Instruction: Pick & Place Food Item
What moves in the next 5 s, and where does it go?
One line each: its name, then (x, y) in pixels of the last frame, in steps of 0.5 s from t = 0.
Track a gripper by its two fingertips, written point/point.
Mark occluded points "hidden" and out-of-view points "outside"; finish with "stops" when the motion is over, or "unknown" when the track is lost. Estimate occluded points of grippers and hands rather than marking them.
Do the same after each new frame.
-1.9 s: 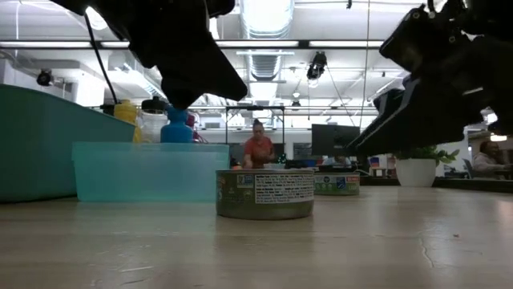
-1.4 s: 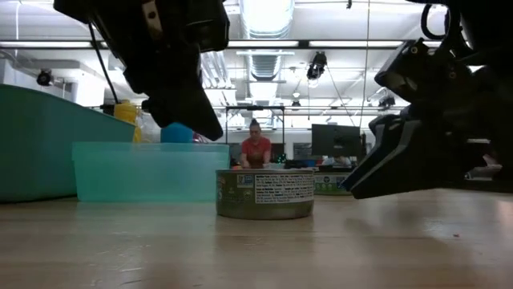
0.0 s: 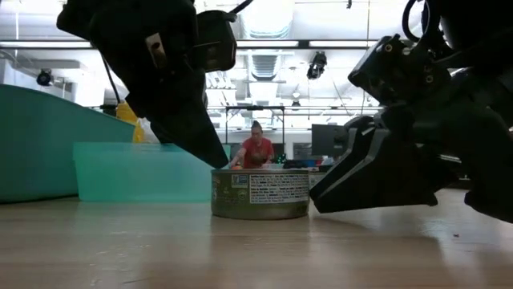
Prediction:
olive-labelled tuna can: (261, 194) (258, 194) (251, 193) (241, 190) (228, 175) (207, 164) (194, 162) stops
robot's left gripper: (219, 169)/(219, 169) (212, 173)/(212, 173) (204, 181)/(204, 181) (199, 185)/(199, 184) (196, 185)/(196, 185) (202, 184)/(202, 184) (201, 178)/(201, 178) (193, 115)/(193, 114) (205, 84)/(205, 83) (213, 73)/(213, 73) (214, 72)/(214, 71)
robot's right gripper: (316, 205)/(311, 196) (312, 210)/(309, 201) (298, 195)/(295, 187) (287, 176)/(285, 170) (272, 156)/(271, 150) (244, 119)/(245, 114) (247, 127)/(248, 121) (262, 143)/(262, 137) (305, 147)/(303, 143) (363, 139)/(358, 138) (381, 149)/(374, 147)

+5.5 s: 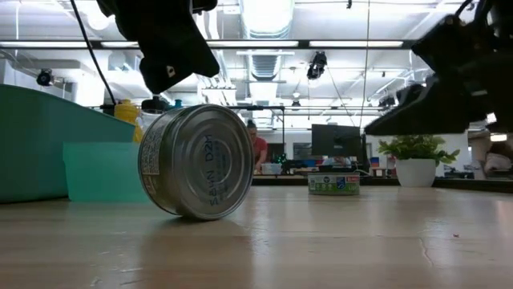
robot's left gripper: (213, 71)/(213, 71) (205, 62)/(205, 62) (203, 65)/(203, 64) (203, 65)/(203, 64) (202, 65)/(202, 65) (209, 71)/(209, 70) (191, 85)/(191, 85) (203, 50)/(203, 49) (196, 60)/(222, 25) (191, 78)/(236, 43) (178, 132)/(225, 111)
robot's right gripper: (371, 133)/(365, 132) (335, 57)/(331, 66) (340, 35)/(329, 44) (327, 15)/(318, 26) (330, 22)/(320, 32) stops

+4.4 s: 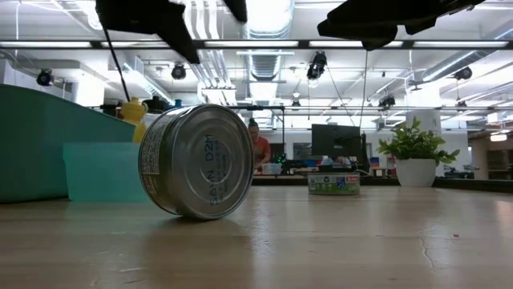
olive-labelled tuna can: (196, 162) (196, 162) (196, 162) (197, 161) (198, 153) (190, 114) (179, 62) (183, 70) (188, 99) (190, 127) (190, 155)
robot's left gripper: (198, 63)/(242, 23) (178, 123)/(226, 99) (177, 181)/(222, 172) (181, 186)/(216, 180) (193, 183)/(215, 179) (191, 135)/(211, 127) (169, 73)/(184, 66) (187, 82)/(198, 79) (190, 106)/(200, 106) (177, 152)/(188, 153) (186, 159)/(197, 159)

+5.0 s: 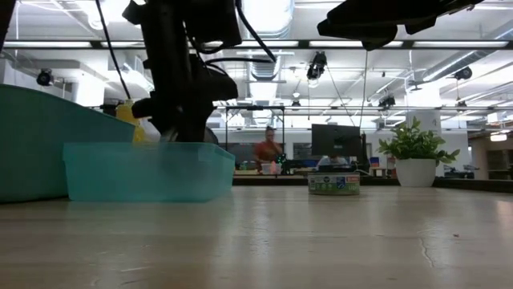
robot's left gripper: (186, 159)/(197, 159) (184, 171)/(194, 171) (185, 168)/(203, 167) (194, 137)/(215, 130) (208, 110)/(227, 99) (229, 90)/(245, 76) (248, 60)/(259, 42) (249, 57)/(255, 38) stops
robot's right gripper: (330, 22)/(320, 31) (330, 22)/(320, 31) (330, 22)/(320, 31) (330, 22)/(320, 32) (330, 22)/(320, 32) (330, 22)/(320, 32) (330, 22)/(320, 32) (326, 24)/(318, 33) (326, 24)/(318, 33) (322, 20)/(316, 31) (320, 12)/(317, 22)

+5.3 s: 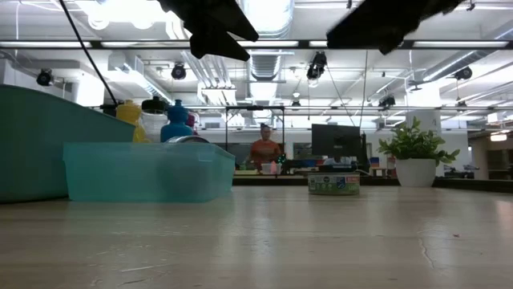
robot's left gripper: (249, 58)/(256, 38) (259, 51)/(264, 23) (272, 60)/(280, 33) (288, 93)/(300, 70) (279, 111)/(292, 94) (291, 146)/(305, 131) (294, 142)/(307, 127) (297, 139)/(310, 124) (298, 147)/(311, 135) (296, 164)/(310, 154) (294, 166)/(308, 156)
robot's right gripper: (328, 37)/(328, 45) (339, 98)/(342, 101) (341, 140)/(346, 139) (343, 151)/(348, 148) (346, 154)/(351, 151) (342, 148)/(348, 147) (366, 132)/(369, 135) (370, 142)/(374, 146) (370, 163)/(376, 164) (366, 181)/(372, 181) (354, 185)/(361, 185)

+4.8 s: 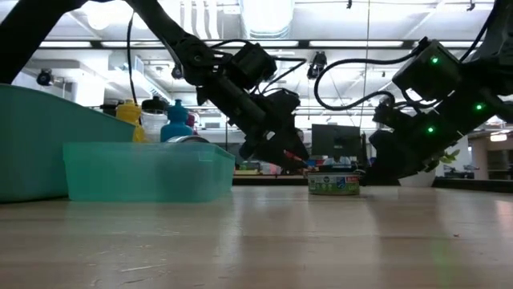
bright green tuna can: (333, 184) (313, 184) (297, 184) (298, 184) (299, 184) (299, 184) (300, 184) (301, 184) (301, 182) (295, 173) (292, 168)
robot's left gripper: (293, 167)/(308, 157) (288, 172)/(302, 163) (281, 178)/(296, 170) (286, 177)/(300, 165) (290, 172)/(303, 158) (277, 161)/(288, 147) (269, 167)/(281, 156) (265, 177)/(277, 172) (266, 182)/(279, 178) stops
robot's right gripper: (361, 184)/(368, 184) (337, 192)/(344, 191) (327, 191)/(334, 190) (337, 192)/(343, 191) (346, 172)/(352, 174) (345, 173)/(351, 175) (338, 182)/(344, 184) (331, 183)/(337, 184) (328, 179)/(333, 181) (312, 155)/(317, 159) (305, 144)/(309, 149)

